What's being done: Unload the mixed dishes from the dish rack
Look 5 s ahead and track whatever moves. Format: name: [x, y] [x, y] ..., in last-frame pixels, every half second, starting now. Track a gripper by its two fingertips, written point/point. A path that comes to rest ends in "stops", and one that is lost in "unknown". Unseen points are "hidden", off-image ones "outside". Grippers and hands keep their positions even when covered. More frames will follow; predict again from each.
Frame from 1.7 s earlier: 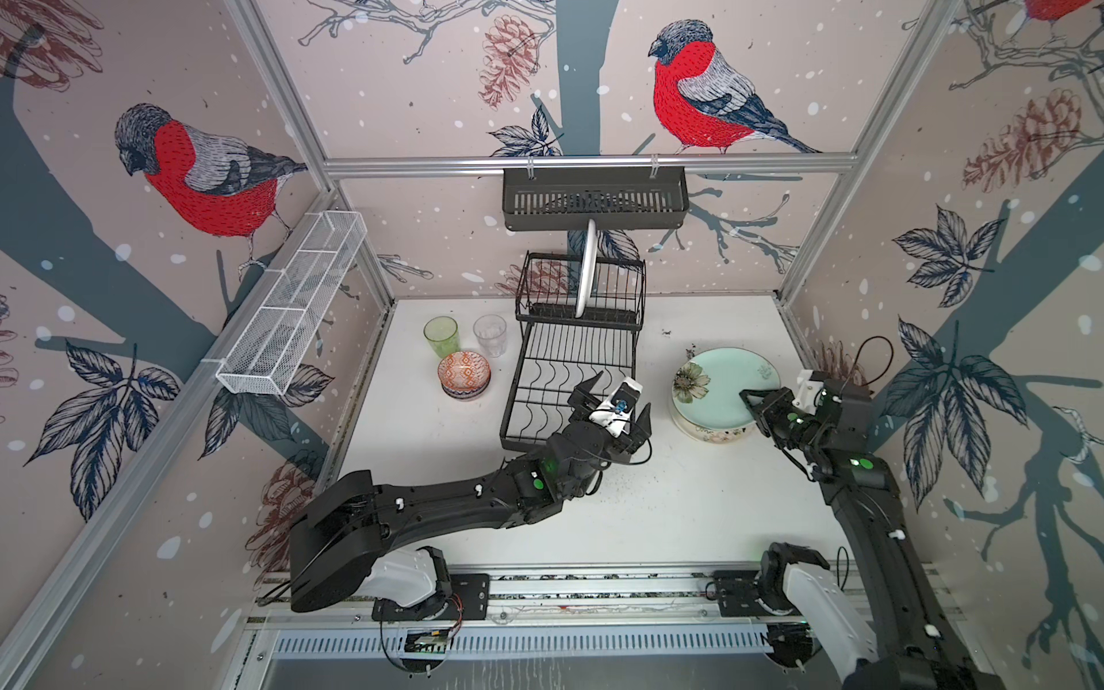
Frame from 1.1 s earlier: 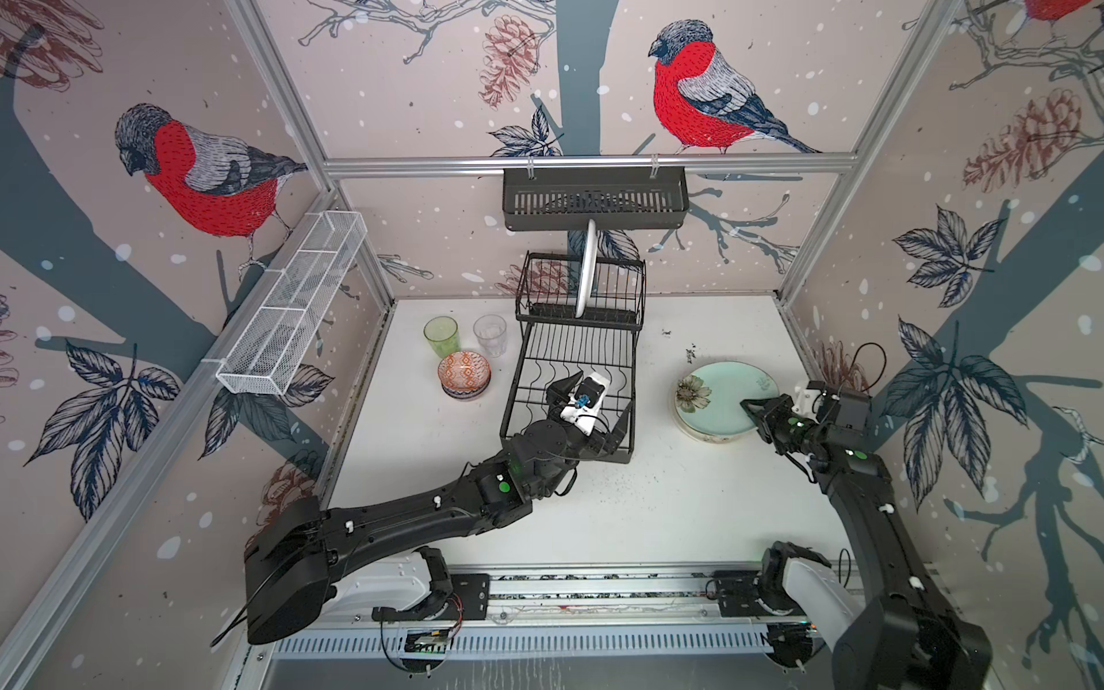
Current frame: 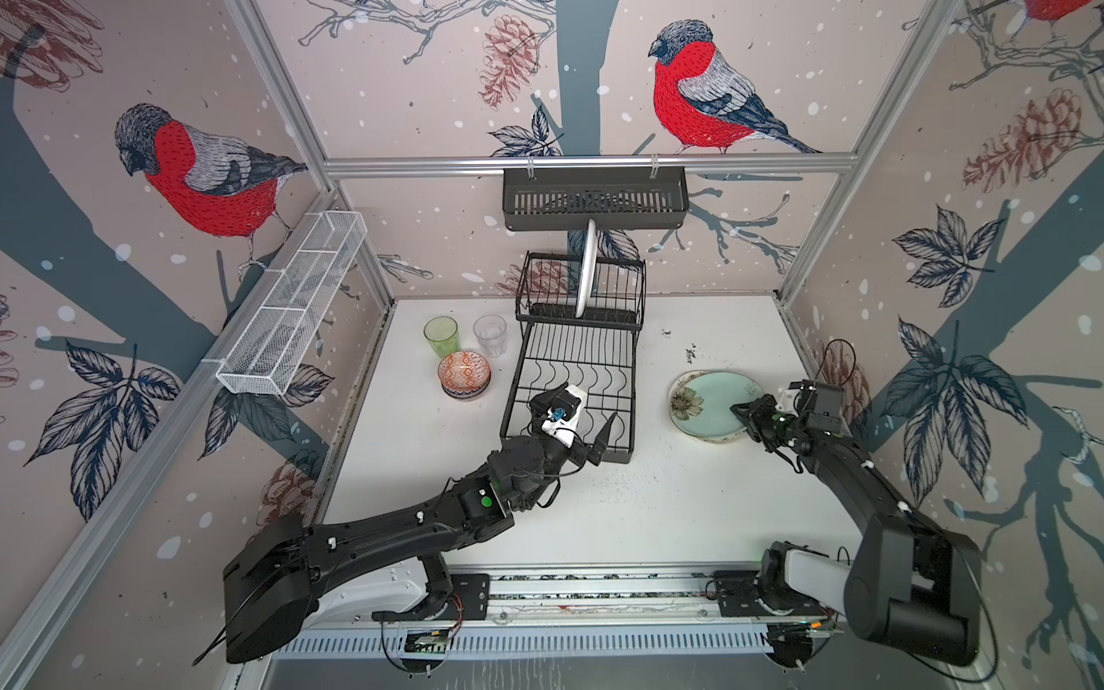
robot's left gripper: [568, 385]/[613, 413] [567, 385]/[612, 412] [566, 385]/[612, 412] [566, 385]/[611, 411] [560, 384]/[606, 410] [557, 383]/[603, 408] [556, 383]/[604, 407] [558, 383]/[604, 408] [560, 385]/[606, 409] [569, 374]/[616, 398] [582, 345]/[632, 365]
robot's right gripper: [734, 404]/[737, 409] [732, 406]/[734, 410] [728, 402]/[734, 415] [725, 399]/[737, 422] [722, 390]/[740, 415] [721, 393]/[743, 417] [723, 394]/[748, 417] [719, 388]/[745, 409] [690, 372]/[717, 389] [677, 366]/[705, 376] [675, 376]/[703, 383]

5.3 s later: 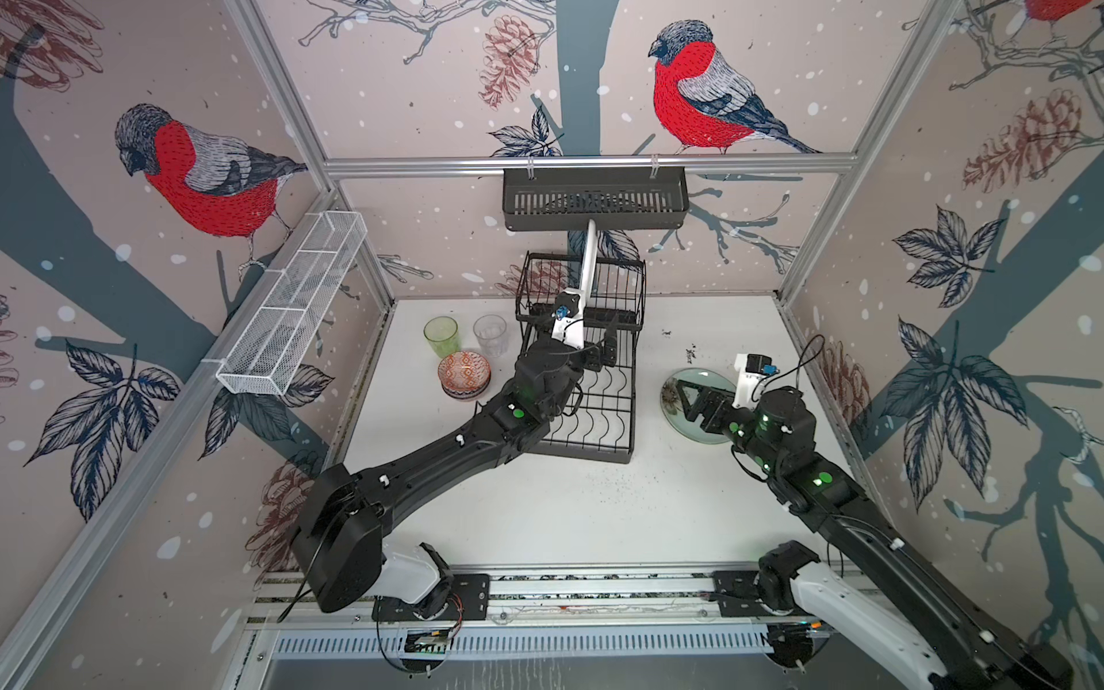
robot's left gripper: [567, 306]/[615, 317] [566, 287]/[604, 294] [568, 287]/[598, 292] [573, 285]/[597, 289] [578, 284]/[595, 288] [581, 283]/[596, 287] [586, 284]/[594, 286] [589, 284]/[596, 286] [589, 284]/[595, 286] [586, 284]/[592, 286] [580, 272]/[587, 274]
robot's right gripper: [678, 384]/[705, 389] [683, 391]/[711, 397] [685, 393]/[715, 400] [686, 394]/[717, 401] stops

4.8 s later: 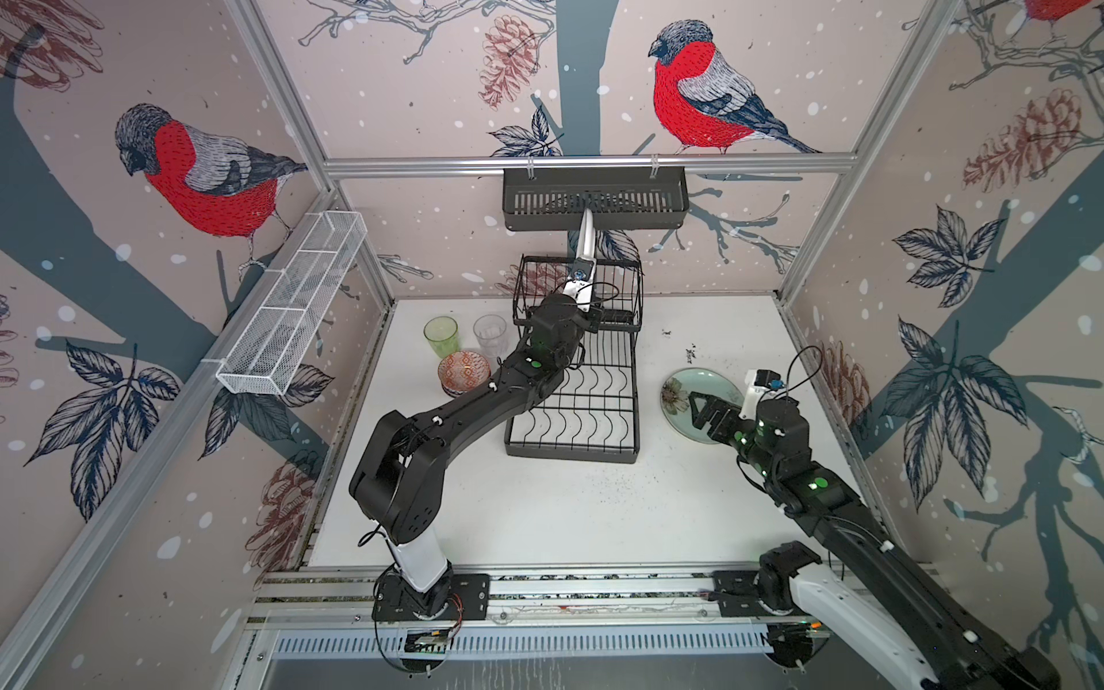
white watermelon plate: [585, 260] [576, 246] [584, 258] [581, 288] [578, 324] [589, 364] [609, 384] [634, 386] [649, 387] [669, 390] [679, 383]
robot's left gripper: [583, 278]/[590, 280] [576, 267]/[583, 269] [585, 280]/[593, 283] [587, 326]/[595, 330] [575, 356]/[582, 360] [580, 394]/[586, 399] [596, 409]/[602, 414] [622, 408]/[628, 413] [639, 406]/[643, 412] [663, 406]/[667, 412] [671, 404]/[674, 410]
robot's right gripper: [691, 394]/[723, 407] [691, 392]/[721, 405] [699, 384]/[728, 397] [694, 380]/[723, 391] [690, 374]/[719, 384] [685, 369]/[711, 381] [682, 367]/[703, 383] [689, 367]/[707, 386] stops

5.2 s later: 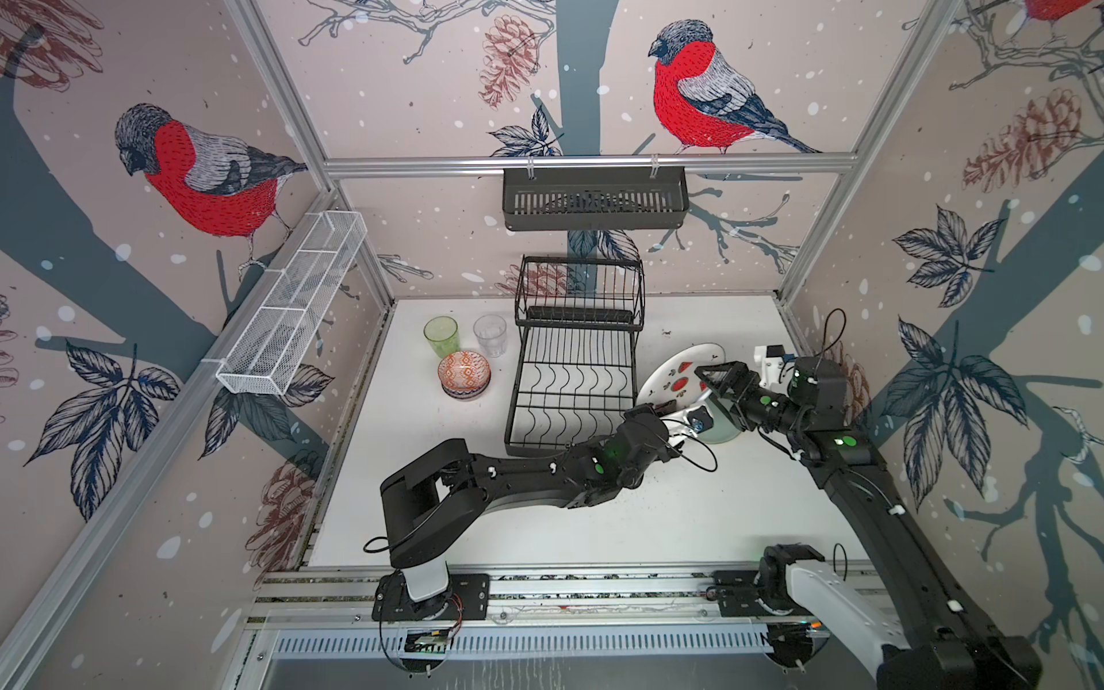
white watermelon plate: [681, 381] [693, 386] [695, 379] [700, 376] [708, 372] [723, 375] [741, 379] [745, 389] [732, 400] [723, 401] [717, 398]
robot's left gripper: [674, 401]/[678, 407] [686, 406]/[689, 412] [688, 401]/[691, 407] [687, 377]/[703, 405] [675, 372]/[703, 410] [650, 360]/[687, 397] [620, 355]/[664, 387] [587, 371]/[632, 401] [573, 383]/[618, 412] [562, 384]/[608, 410] [556, 382]/[603, 407]
robot's right gripper: [697, 371]/[709, 393] [697, 374]/[706, 391] [700, 382]/[704, 390] [708, 386]/[709, 390] [716, 384]/[718, 388] [734, 384]/[735, 388] [752, 388]/[753, 392] [757, 398]/[758, 403] [738, 410]/[740, 414] [731, 405]/[733, 409] [726, 405]/[737, 420]

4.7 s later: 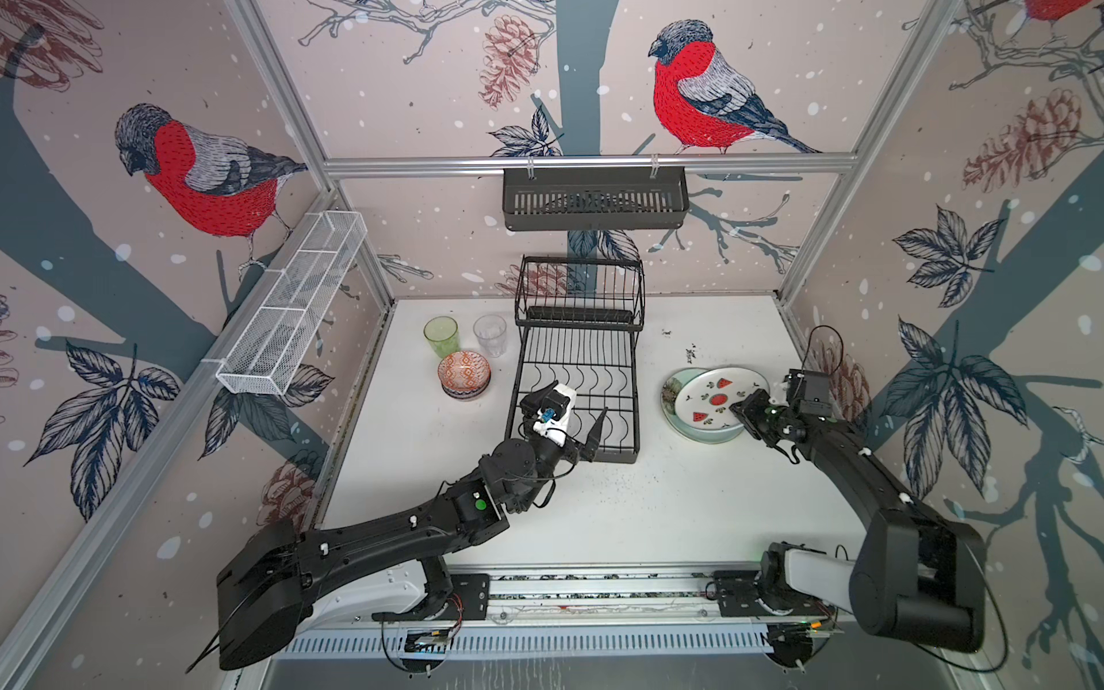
white watermelon plate: [721, 398] [714, 398] [708, 398] [704, 397] stops
robot's left gripper: [559, 383]/[605, 409] [554, 383]/[601, 406] [554, 383]/[600, 407] [554, 384]/[601, 407] [555, 385]/[601, 408] [550, 384]/[596, 405] [522, 371]/[568, 381] [461, 366]/[505, 361] [414, 401]/[459, 387] [412, 404]/[457, 393] [417, 397]/[462, 387]
robot's right gripper: [732, 403]/[737, 409] [725, 403]/[739, 422] [714, 400]/[733, 420] [711, 399]/[734, 419] [711, 401]/[740, 420] [714, 392]/[748, 411] [699, 358]/[734, 369] [716, 355]/[757, 362] [761, 375]/[801, 393] stops

